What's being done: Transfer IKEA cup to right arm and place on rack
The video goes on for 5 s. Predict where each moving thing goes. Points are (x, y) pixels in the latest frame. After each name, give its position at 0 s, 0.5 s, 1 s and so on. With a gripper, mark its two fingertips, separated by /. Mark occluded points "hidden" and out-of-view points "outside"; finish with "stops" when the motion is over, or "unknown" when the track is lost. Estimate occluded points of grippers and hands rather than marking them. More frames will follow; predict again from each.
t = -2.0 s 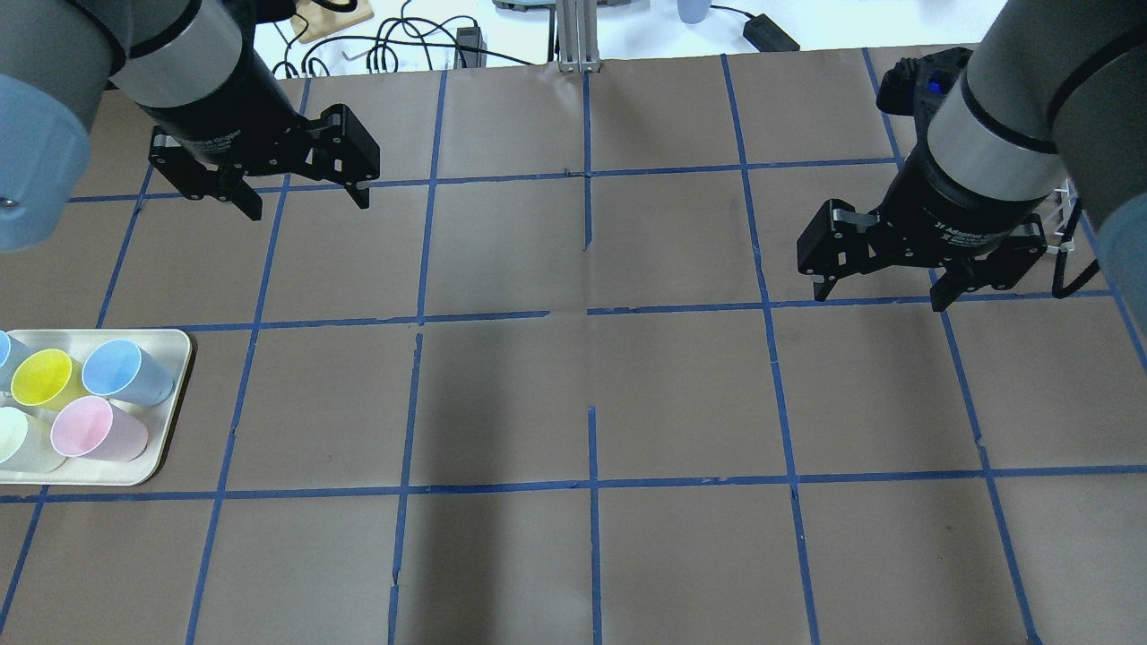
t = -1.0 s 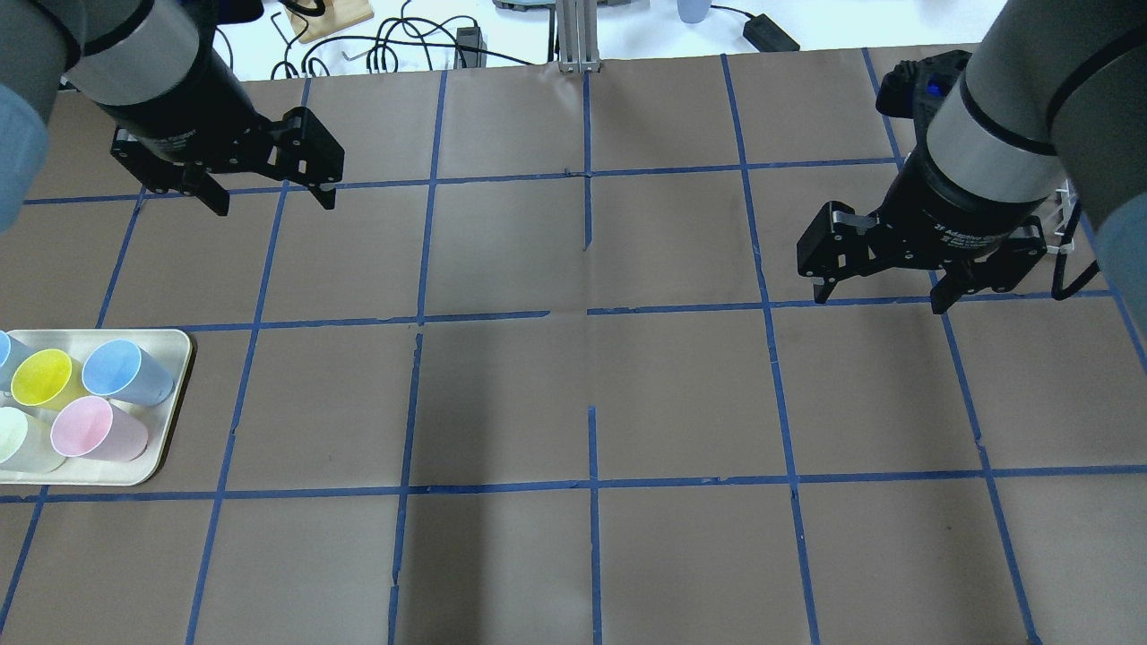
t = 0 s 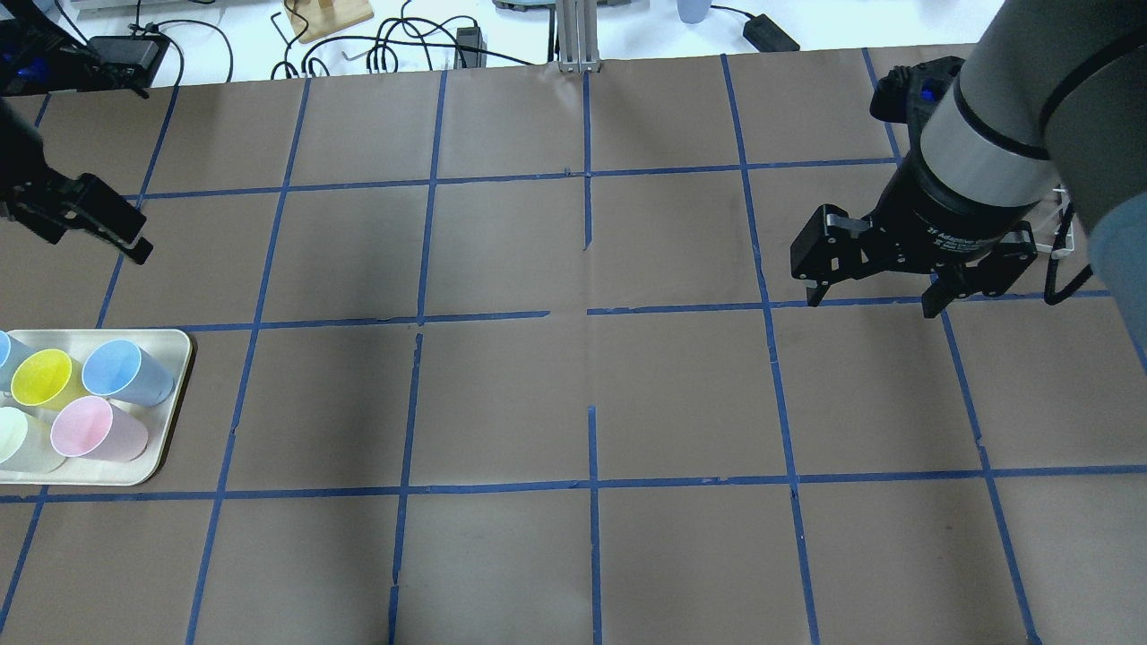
yellow plastic cup: (48, 380) (48, 380) (48, 380) (48, 380) (48, 380) (48, 380) (48, 378) (48, 371) (38, 329) (76, 288) (145, 249)
robot's left gripper: (65, 237)/(146, 254) (16, 280)/(78, 310) (1, 285)/(45, 324) (2, 316)/(26, 361) (19, 335)/(36, 381) (33, 339)/(52, 383) (52, 355)/(62, 377) (49, 355)/(51, 360) (26, 315)/(27, 316) (38, 275)/(38, 276) (122, 245)/(122, 246)
robot's right gripper: (816, 297)/(921, 308) (800, 293)/(902, 305) (699, 253)/(787, 284) (642, 196)/(716, 244) (622, 168)/(671, 230) (610, 148)/(638, 215) (609, 142)/(627, 213) (609, 138)/(625, 211) (613, 111)/(616, 192) stops

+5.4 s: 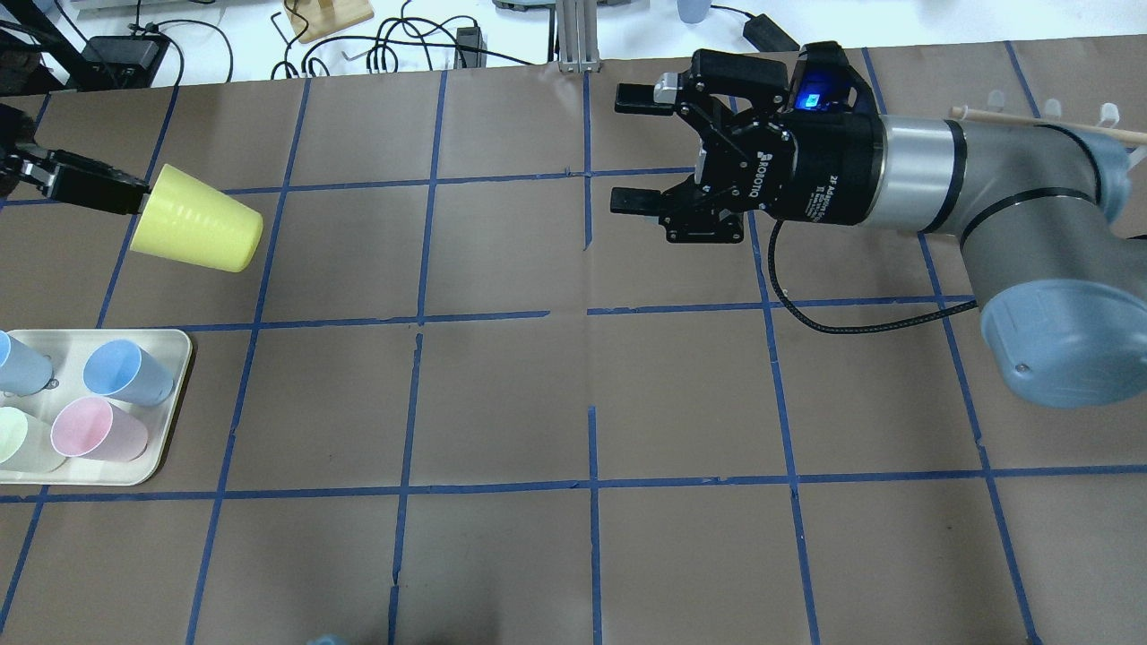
yellow plastic cup: (195, 220) (319, 176) (427, 141) (508, 118) (546, 114) (566, 119) (579, 122) (579, 124) (579, 125) (584, 108) (612, 66)
robot's left gripper: (194, 217)/(194, 217) (315, 179)/(315, 178) (442, 152)/(441, 151) (509, 129)/(509, 128) (538, 132)/(538, 130) (555, 137)/(554, 136) (570, 142)/(570, 140) (571, 143)/(570, 141) (570, 147)/(569, 131) (547, 154)/(537, 87) (517, 159)/(506, 75)
robot's right gripper: (616, 102)/(612, 195) (615, 102)/(611, 197) (614, 106)/(609, 201) (614, 104)/(608, 202) (613, 101)/(606, 201) (616, 87)/(607, 189) (612, 78)/(604, 175) (606, 83)/(599, 168) (602, 86)/(597, 161) (607, 74)/(601, 151) (637, 24)/(628, 107)

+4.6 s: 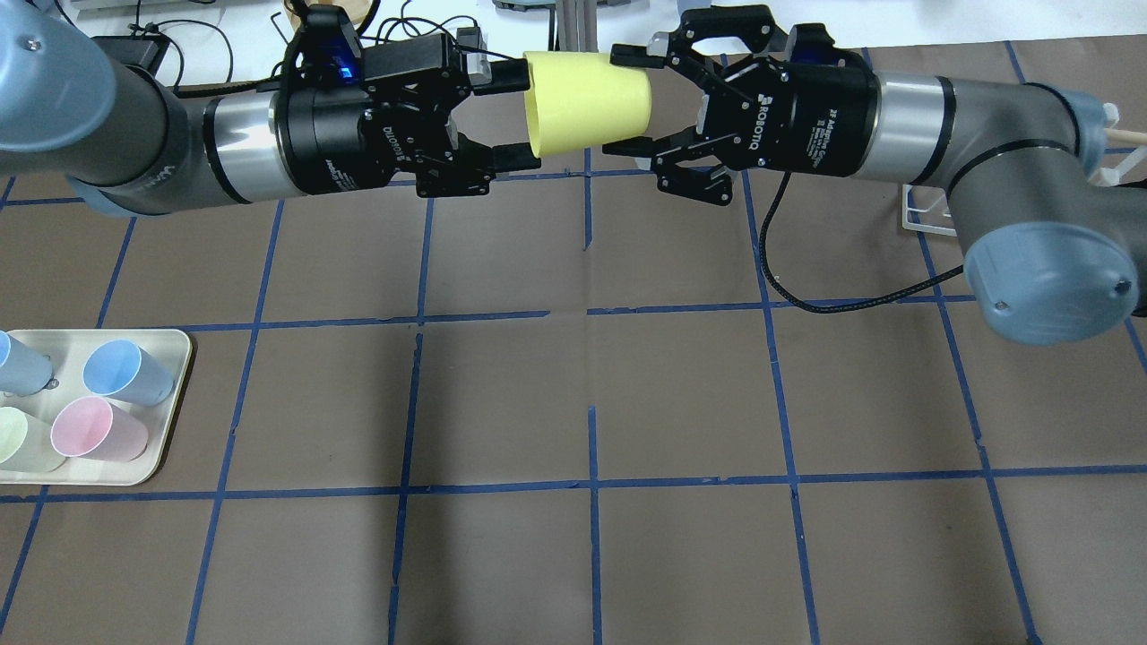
yellow plastic cup: (586, 102) (622, 65) (664, 110) (729, 170) (824, 226) (911, 218) (962, 171) (993, 167) (1013, 165) (1014, 159) (1010, 155)
robot's left gripper: (544, 151)/(533, 76) (498, 167)/(486, 84) (443, 196)/(447, 114) (376, 250)/(423, 202) (348, 265)/(426, 249) (308, 231)/(397, 235) (278, 178)/(368, 189) (249, 159)/(342, 167) (220, 194)/(315, 182) (236, 208)/(331, 194) (251, 209)/(346, 198)
robot's right gripper: (611, 61)/(604, 140) (653, 14)/(641, 98) (688, 53)/(687, 127) (730, 133)/(758, 188) (809, 203)/(858, 229) (894, 198)/(953, 199) (943, 156)/(1000, 139) (981, 155)/(1034, 138) (999, 157)/(1051, 142) (999, 150)/(1050, 135) (996, 146)/(1046, 131)

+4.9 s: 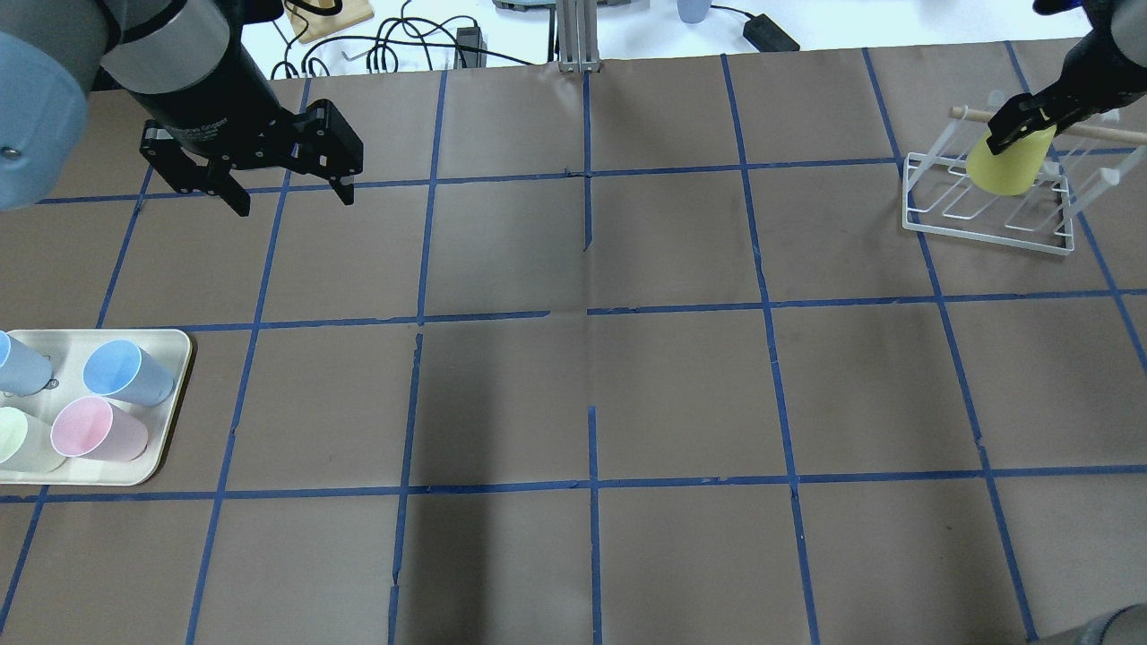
yellow plastic cup: (1011, 154) (1004, 159) (997, 165) (988, 174) (978, 177) (975, 178) (971, 179) (971, 179) hidden hidden hidden
robot's right gripper: (997, 145)/(1047, 130) (990, 148)/(1039, 134) (985, 153)/(1033, 140) (977, 163)/(1023, 150) (973, 167)/(1020, 154) (967, 168)/(1033, 150) (977, 166)/(1048, 150) (923, 177)/(1008, 171) (800, 241)/(893, 238) (794, 313)/(894, 306) (830, 305)/(932, 303)

